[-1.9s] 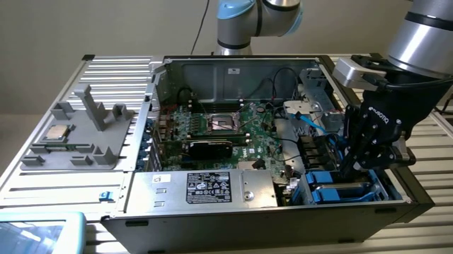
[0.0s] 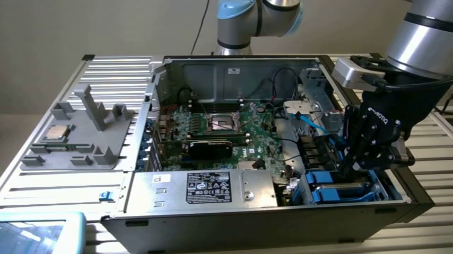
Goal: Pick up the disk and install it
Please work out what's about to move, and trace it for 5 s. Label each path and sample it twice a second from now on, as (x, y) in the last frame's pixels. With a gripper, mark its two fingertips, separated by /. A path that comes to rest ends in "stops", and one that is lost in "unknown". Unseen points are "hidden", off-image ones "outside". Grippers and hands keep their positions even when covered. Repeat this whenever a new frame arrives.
black power cable connector: (348, 183) (351, 180) (355, 176) (359, 173) (360, 167) (361, 162) (363, 157) stops
gripper: (348, 171)/(349, 174) (346, 169)/(351, 177) (348, 164)/(354, 175) (354, 157)/(361, 168) (359, 150)/(367, 161) (360, 145)/(369, 155) stops

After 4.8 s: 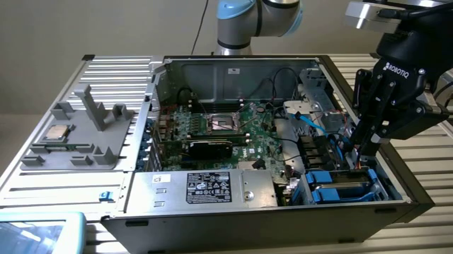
black power cable connector: (363, 155) (360, 153) (356, 150) (350, 145) (348, 148) (346, 149) (345, 150) (344, 151) stops
gripper: (359, 143)/(367, 152) (358, 142)/(366, 151) (352, 139)/(359, 148) (347, 134)/(354, 142) (345, 136)/(351, 144) (343, 138)/(349, 146) (341, 139)/(348, 147) (342, 142)/(345, 146) stops

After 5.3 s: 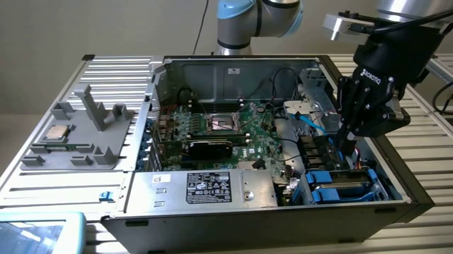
black power cable connector: (343, 155) (343, 155) (343, 155) (343, 157) (343, 160) (343, 164) (343, 168) (342, 169) (341, 171) stops
gripper: (342, 146)/(344, 148) (342, 146)/(344, 148) (342, 146)/(344, 148) (342, 146)/(344, 148) (343, 148)/(344, 150) (345, 155)/(347, 157) (344, 160)/(345, 162) (345, 165)/(346, 168) (343, 166)/(344, 168) stops

